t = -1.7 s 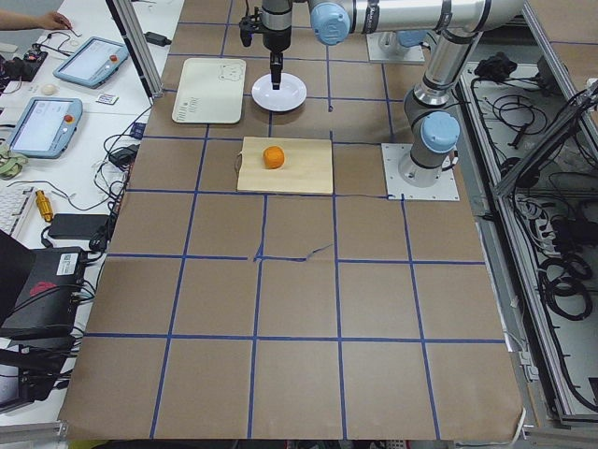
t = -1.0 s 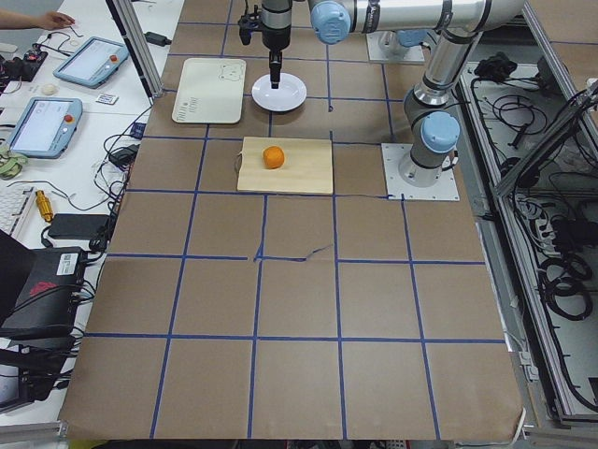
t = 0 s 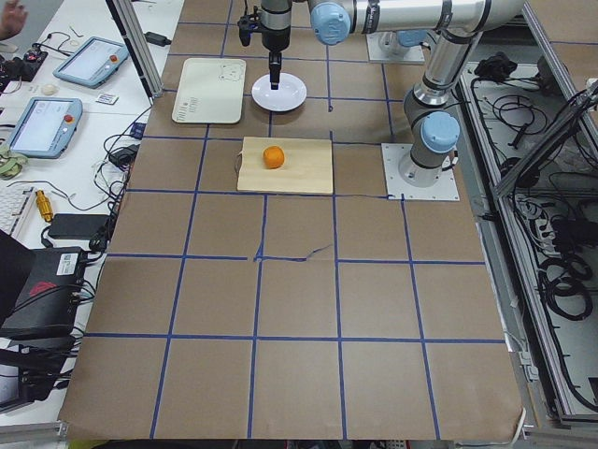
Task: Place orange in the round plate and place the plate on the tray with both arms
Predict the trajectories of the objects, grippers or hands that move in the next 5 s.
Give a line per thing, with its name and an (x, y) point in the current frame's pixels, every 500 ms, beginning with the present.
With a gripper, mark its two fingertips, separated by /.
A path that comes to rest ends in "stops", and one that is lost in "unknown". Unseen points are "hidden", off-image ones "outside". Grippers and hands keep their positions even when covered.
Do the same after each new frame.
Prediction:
orange: (274, 157) (274, 157) (274, 157) (274, 157) (274, 157) (274, 157) (271, 156) (268, 154) (255, 115) (262, 104) (271, 96)
right gripper: (275, 90)/(275, 80) (276, 109)/(275, 97) (276, 127)/(276, 115) (274, 141)/(274, 129) (272, 154)/(271, 142) (274, 160)/(274, 148) (274, 162)/(273, 149) (273, 162)/(271, 149) (260, 123)/(258, 110) (265, 108)/(265, 98) (271, 96)/(275, 90)

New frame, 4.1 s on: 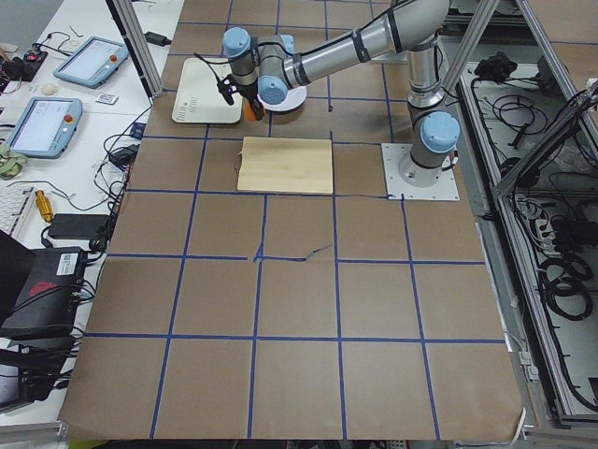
orange: (253, 110) (263, 103) (273, 95) (280, 90) (285, 90) (286, 90) (286, 90) (286, 90) (286, 90) (278, 86) (269, 81)
white round plate: (278, 92) (278, 92) (278, 92) (278, 92) (278, 92) (278, 92) (278, 92) (278, 92) (278, 92) (270, 87) (260, 82)
right gripper: (259, 119)/(256, 106) (265, 107)/(266, 97) (272, 94)/(276, 89) (267, 91)/(271, 85) (248, 97)/(249, 87) (253, 97)/(254, 87) (264, 96)/(265, 85) (269, 90)/(270, 80) (273, 84)/(274, 75) stops
left gripper: outside outside outside outside outside outside (280, 79)/(281, 70) (281, 78)/(282, 72) (282, 78)/(283, 74) (274, 74)/(275, 70) (265, 69)/(265, 65)

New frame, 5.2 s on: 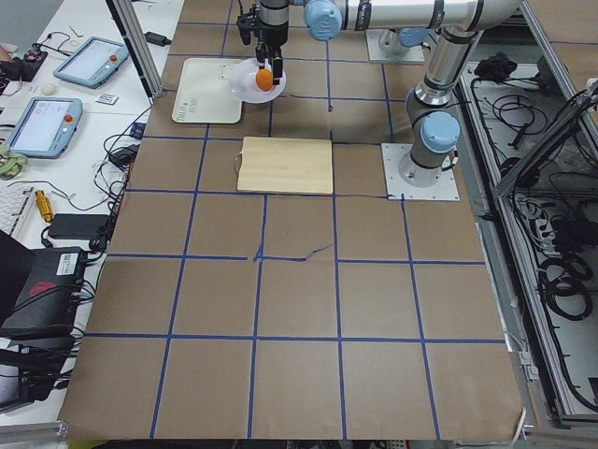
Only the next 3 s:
orange: (265, 80) (239, 84) (220, 87) stops
white round plate: (257, 80) (231, 84) (213, 87) stops
left gripper: (262, 67)/(262, 64) (237, 72)/(237, 68) (221, 69)/(221, 65) (221, 51)/(222, 45) (221, 39)/(223, 32) outside outside

